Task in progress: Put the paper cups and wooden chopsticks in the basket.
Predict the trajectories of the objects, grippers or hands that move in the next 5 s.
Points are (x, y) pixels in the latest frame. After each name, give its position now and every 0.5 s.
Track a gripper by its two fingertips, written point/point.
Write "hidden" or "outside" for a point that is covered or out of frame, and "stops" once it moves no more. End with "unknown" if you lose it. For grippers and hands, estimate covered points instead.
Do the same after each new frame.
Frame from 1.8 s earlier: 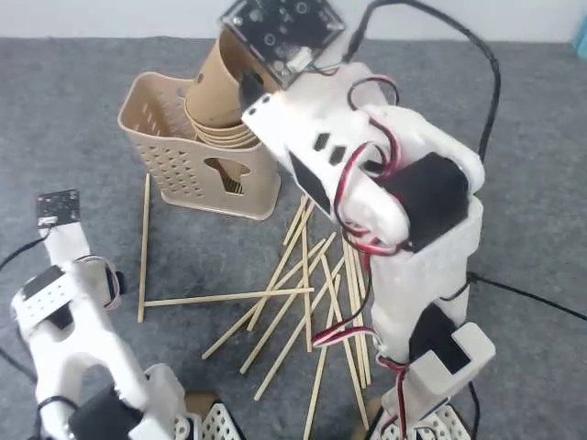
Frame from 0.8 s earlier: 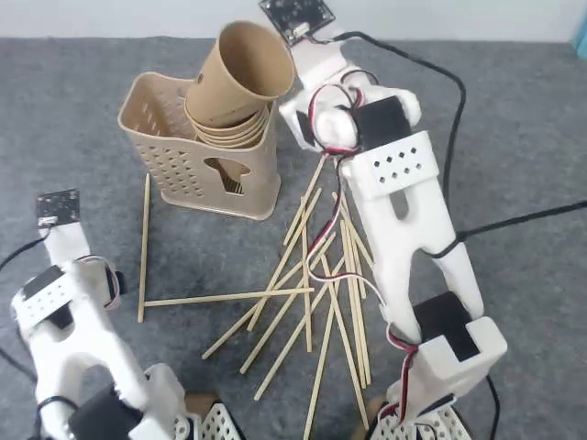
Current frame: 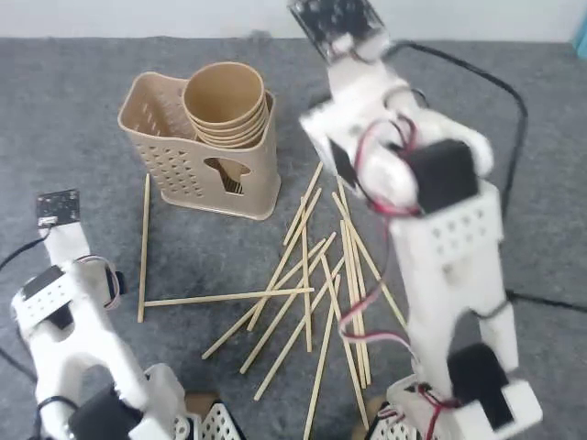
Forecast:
wooden chopstick: (144, 247) (144, 247) (144, 247) (144, 247) (144, 247) hidden (50, 240) hidden hidden (108, 87) hidden
left gripper: (92, 282)/(120, 274) (92, 282)/(120, 274) (97, 275)/(127, 268) (116, 246)/(137, 241) (136, 217)/(148, 215) (106, 212)/(111, 211) (41, 160)/(47, 158) (6, 91)/(13, 88) (39, 61)/(50, 58) (71, 31)/(88, 28) (57, 31)/(103, 20)
right gripper: (314, 106)/(347, 90) (394, 202)/(427, 187) (417, 268)/(443, 258) (414, 271)/(439, 262) (411, 274)/(435, 265) stops

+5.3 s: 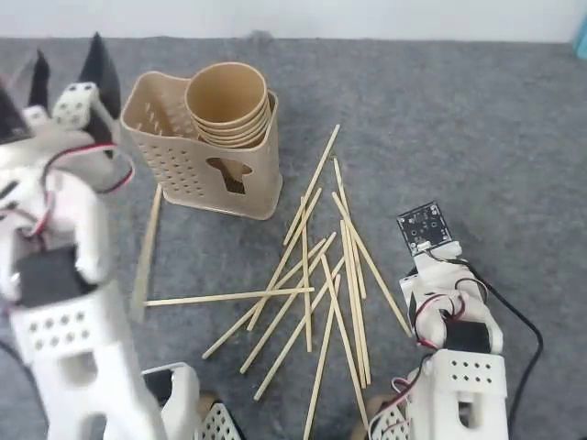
brown paper cup: (227, 99) (227, 99) (227, 99) (220, 102) (213, 105) (206, 108) (197, 126) (205, 116) (209, 111) stops
stack of brown paper cups: (229, 125) (229, 125) (229, 125) (223, 128) (218, 131) (212, 134) (204, 148) (210, 140) (214, 136) stops
beige plastic basket: (205, 146) (205, 146) (205, 146) (201, 147) (198, 148) (194, 148) (189, 155) (194, 152) stops
left gripper: (39, 49)/(97, 33) (32, 119)/(84, 105) (94, 198)/(131, 190) (102, 211)/(133, 204) (109, 224)/(135, 219) (117, 237)/(137, 234) (110, 251)/(140, 245) (99, 254)/(134, 246) (105, 264)/(139, 257) (120, 261)/(150, 256) (131, 258)/(146, 257)

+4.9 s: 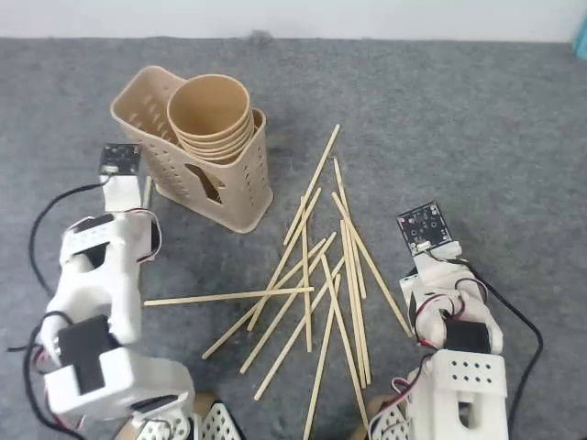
wooden chopstick: (140, 249) hidden hidden hidden (69, 50) (87, 58) (103, 76) (113, 112) (122, 148) stops
left gripper: (128, 258)/(150, 256) (92, 255)/(99, 254) (54, 243)/(61, 240) (42, 165)/(49, 163) (32, 47)/(39, 47) (66, 32)/(73, 31) (93, 61)/(108, 57) (54, 72)/(66, 62) (1, 87)/(8, 71) (5, 133)/(39, 112) (26, 164)/(58, 150)

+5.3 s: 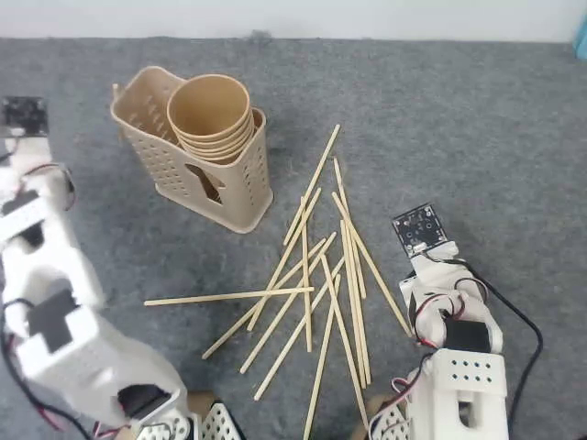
wooden chopstick: (122, 148) (122, 148) (122, 148) (122, 148) hidden hidden (82, 247) (68, 243) (55, 239) (41, 234) (28, 221)
left gripper: (39, 183)/(70, 172) (48, 197)/(81, 188) (84, 181)/(116, 173) (101, 154)/(122, 147) (96, 151)/(103, 149) (32, 161)/(43, 154) (13, 222)/(40, 201) (8, 211)/(26, 196) (4, 200)/(13, 190) (0, 191)/(3, 186) outside

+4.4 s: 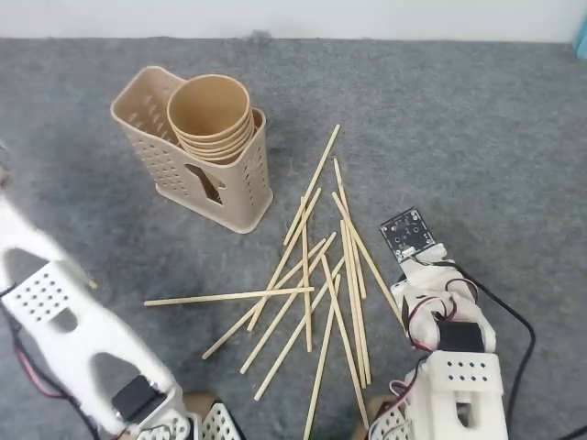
wooden chopstick: (44, 236) (30, 224) (40, 197) (78, 136) (108, 60) hidden (191, 115) (171, 114) stops
left gripper: (0, 191)/(3, 186) outside outside (16, 48)/(22, 45) (55, 3)/(64, 0) (90, 42)/(127, 33) (0, 78)/(0, 60) (23, 235)/(46, 211) (58, 277)/(84, 254) (66, 280)/(91, 258) (68, 278)/(93, 256)
right gripper: (401, 280)/(425, 268) (401, 280)/(425, 268) (401, 280)/(425, 268) (401, 280)/(425, 268) (401, 280)/(425, 268) (401, 280)/(425, 268) (401, 280)/(425, 268) (402, 282)/(425, 269) (373, 268)/(396, 253) (354, 249)/(374, 236) (354, 244)/(364, 238)

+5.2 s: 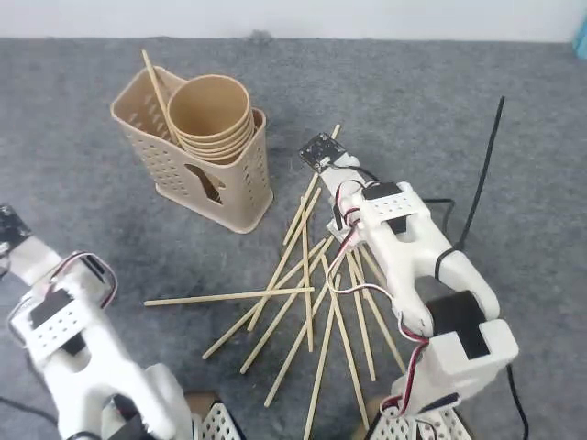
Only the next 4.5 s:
wooden chopstick: (372, 264) (367, 234) (310, 139) (191, 50) (160, 64) (154, 99) (158, 109) stops
left gripper: (69, 278)/(94, 256) (69, 278)/(94, 256) (69, 278)/(94, 256) (70, 278)/(94, 256) (70, 278)/(94, 256) (70, 278)/(94, 257) (71, 277)/(96, 256) (77, 274)/(101, 255) (79, 273)/(104, 254) (83, 275)/(109, 257)
right gripper: (356, 244)/(361, 240) (347, 207)/(353, 203) (285, 119)/(295, 111) (190, 20)/(198, 18) (150, 5)/(159, 3) (131, 16)/(146, 13) (152, 60)/(192, 56) (229, 131)/(273, 120) (327, 213)/(363, 207) (357, 283)/(380, 281)

